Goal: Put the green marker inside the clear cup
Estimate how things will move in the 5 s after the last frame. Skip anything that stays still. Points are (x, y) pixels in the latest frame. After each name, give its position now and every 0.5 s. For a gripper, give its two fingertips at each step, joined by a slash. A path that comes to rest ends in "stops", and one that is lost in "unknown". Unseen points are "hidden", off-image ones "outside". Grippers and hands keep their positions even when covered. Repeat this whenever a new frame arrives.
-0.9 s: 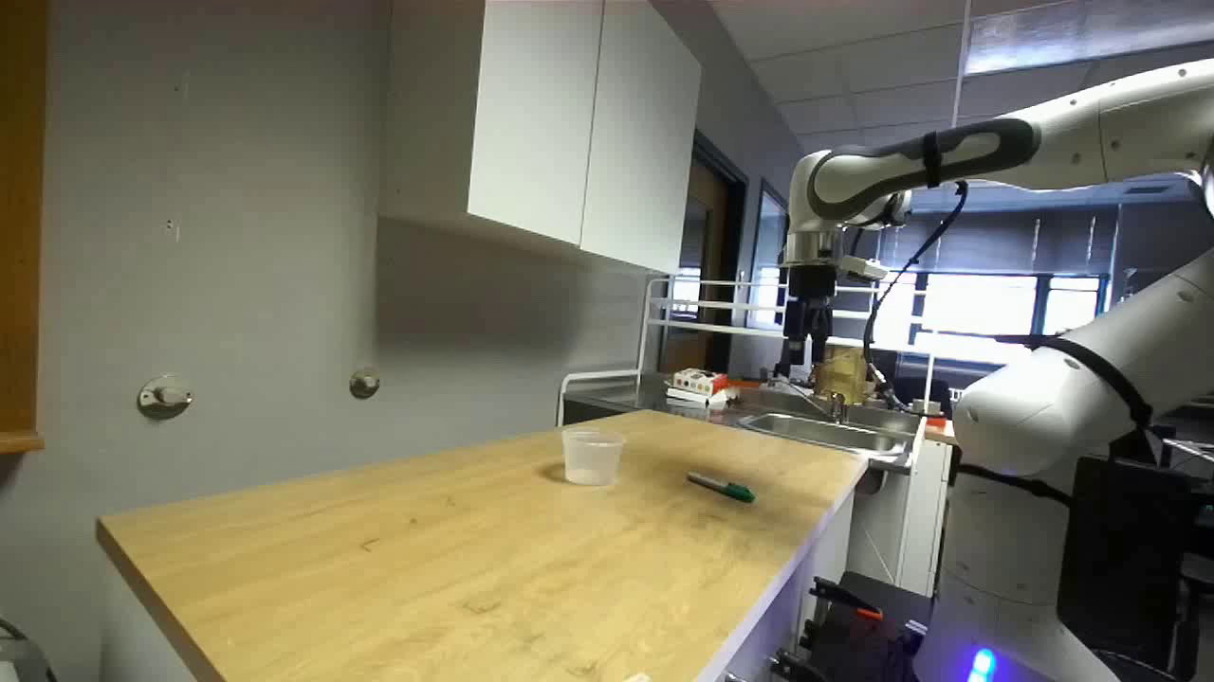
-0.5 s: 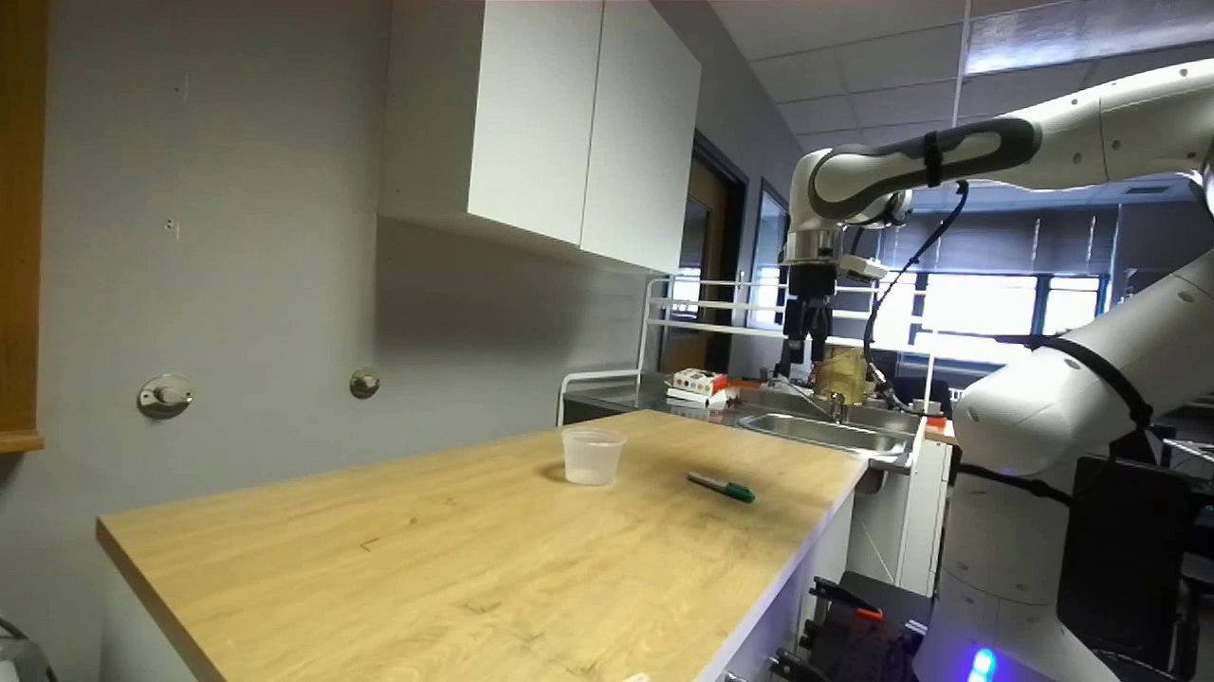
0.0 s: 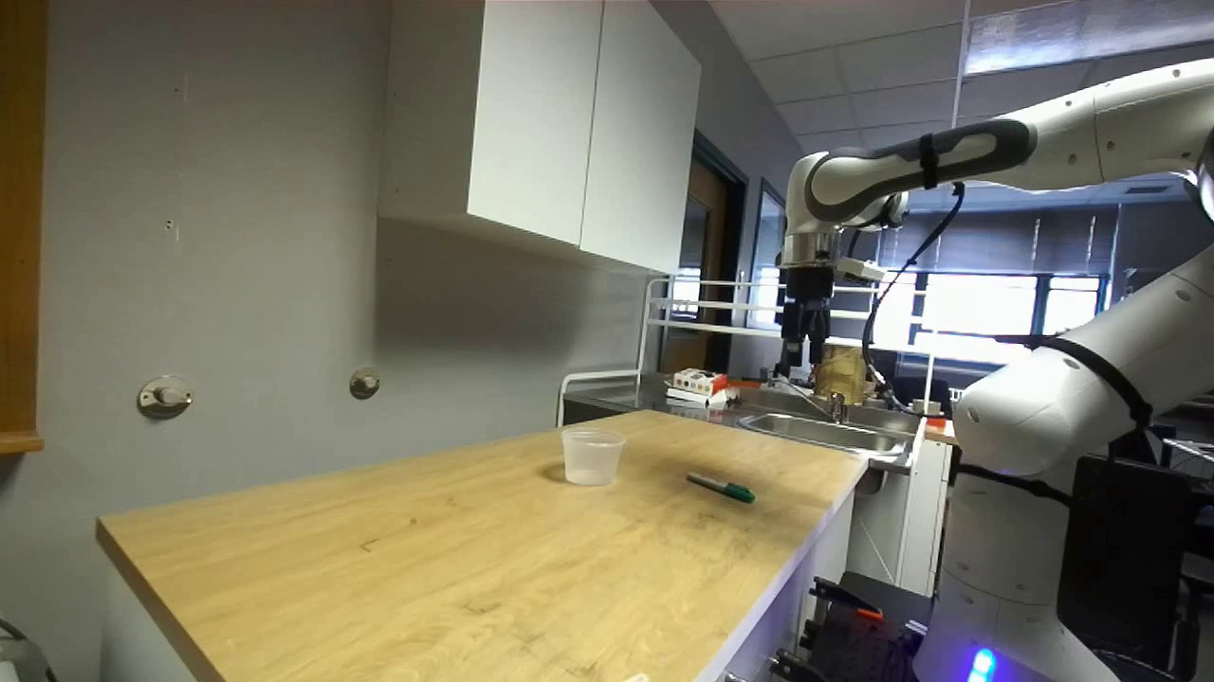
green marker: (723, 489) (723, 489) (723, 489) (723, 489) (723, 489) (723, 489) (725, 489) (710, 458) (693, 404) (656, 379) (624, 376)
gripper: (815, 363)/(795, 365) (784, 383)/(763, 387) (747, 414)/(720, 418) (736, 441)/(705, 447) (738, 467)/(708, 477) (733, 484)/(714, 491) (727, 485)/(719, 488) (715, 459)/(707, 462) (692, 396)/(683, 398) (659, 372)/(648, 373) (624, 368)/(613, 368)

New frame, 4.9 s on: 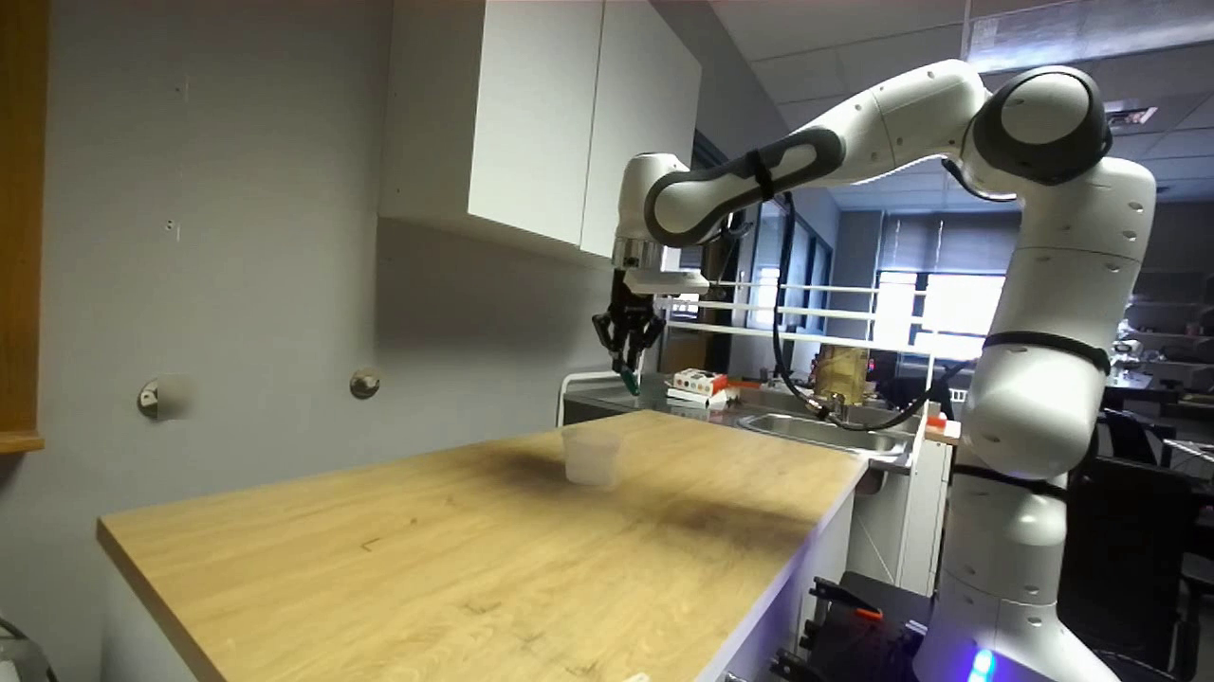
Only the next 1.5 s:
green marker: (628, 375) (598, 384) (590, 419) (595, 454)
gripper: (628, 368)/(617, 369) (601, 378)/(591, 379) (594, 410)/(583, 412) (602, 424)/(580, 429)

